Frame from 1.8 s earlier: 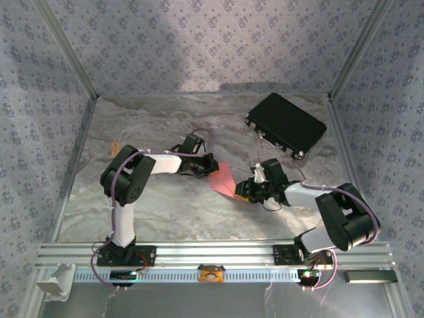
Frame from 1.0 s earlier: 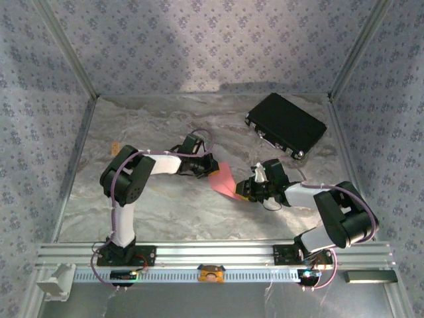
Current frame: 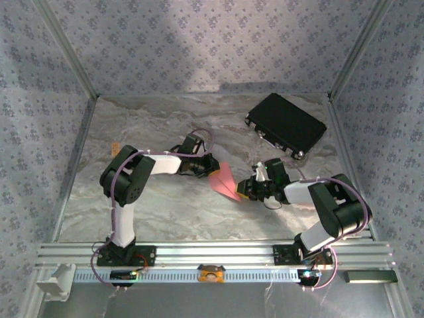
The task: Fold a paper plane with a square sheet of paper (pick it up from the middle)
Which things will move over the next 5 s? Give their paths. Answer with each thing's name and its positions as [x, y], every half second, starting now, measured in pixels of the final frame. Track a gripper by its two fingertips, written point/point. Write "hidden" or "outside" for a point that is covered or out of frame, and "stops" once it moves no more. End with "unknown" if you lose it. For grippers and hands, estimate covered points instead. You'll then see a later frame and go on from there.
pink folded paper: [223, 181] [227, 172] [230, 166] [231, 171] [230, 177] [224, 184] [222, 183] [223, 183] [226, 181] stops
robot's left gripper: [218, 171]/[219, 170] [215, 172]/[221, 169] [200, 165]/[211, 160] [175, 164]/[189, 157] [155, 169]/[169, 160] [160, 174]/[173, 165] [174, 172]/[184, 166] [180, 174]/[190, 168] [190, 173]/[196, 169] [218, 167]/[220, 166] [224, 170]/[225, 169]
robot's right gripper: [235, 190]/[237, 192] [236, 190]/[236, 190] [243, 175]/[244, 175] [252, 177]/[252, 177] [231, 193]/[231, 192] [216, 195]/[223, 191] [220, 189]/[221, 189] [220, 190]/[221, 190] [223, 182]/[225, 184] [245, 173]/[248, 175] [241, 180]/[244, 183]

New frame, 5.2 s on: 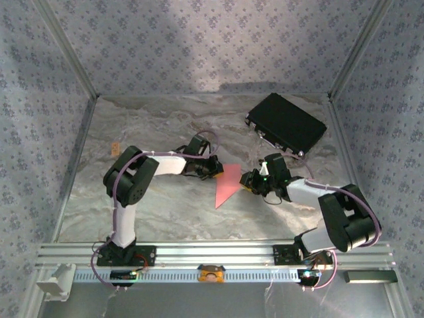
robot's right gripper: [240, 182]/[243, 185] [235, 185]/[240, 189] [232, 189]/[237, 193] [229, 189]/[234, 193] [230, 177]/[235, 181] [236, 176]/[242, 180] [236, 179]/[241, 184] [234, 174]/[238, 178] stops

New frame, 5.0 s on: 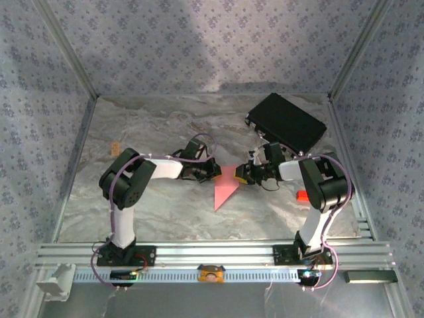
robot's left gripper: [220, 175]/[221, 175] [216, 173]/[220, 171] [217, 185]/[226, 187] [221, 192]/[231, 198] [220, 192]/[226, 196] [220, 194]/[226, 198] [219, 194]/[224, 197] [219, 195]/[222, 197] [221, 196]/[221, 197] [219, 196]/[220, 196] [223, 195]/[223, 196]
robot's right gripper: [233, 175]/[235, 177] [236, 176]/[236, 176] [241, 179]/[241, 179] [240, 179]/[240, 179] [238, 176]/[238, 176] [238, 176]/[238, 176] [238, 176]/[238, 176] [238, 176]/[238, 176] [239, 173]/[241, 177] [250, 170]/[254, 176] [250, 170]/[254, 175]

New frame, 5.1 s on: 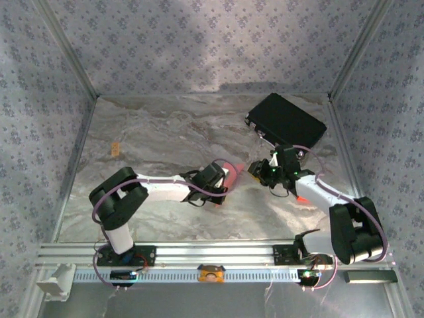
robot's right gripper: [248, 170]/[252, 175] [242, 177]/[244, 179] [237, 180]/[238, 181] [233, 183]/[234, 183] stops

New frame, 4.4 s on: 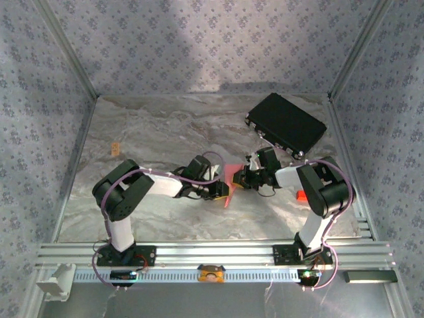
robot's left gripper: [226, 195]/[230, 194] [229, 195]/[230, 194] [228, 197]/[230, 196] [229, 198]/[229, 198] [229, 199]/[230, 199] [229, 202]/[229, 202] [228, 203]/[228, 203] [228, 205]/[229, 204] [228, 206]/[229, 206] [227, 207]/[228, 207] [222, 213]/[225, 212]

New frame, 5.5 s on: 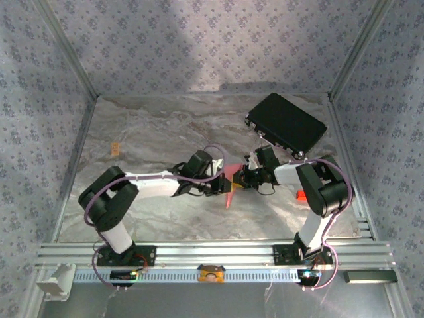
robot's left gripper: [232, 191]/[233, 190] [236, 192]/[236, 192] [233, 196]/[234, 195] [233, 197]/[234, 197] [227, 205]/[228, 205] [226, 200]/[226, 200] [235, 196]/[237, 195] [232, 202]/[233, 202] [227, 209]/[228, 209] [217, 207]/[218, 207] [231, 192]/[232, 191]

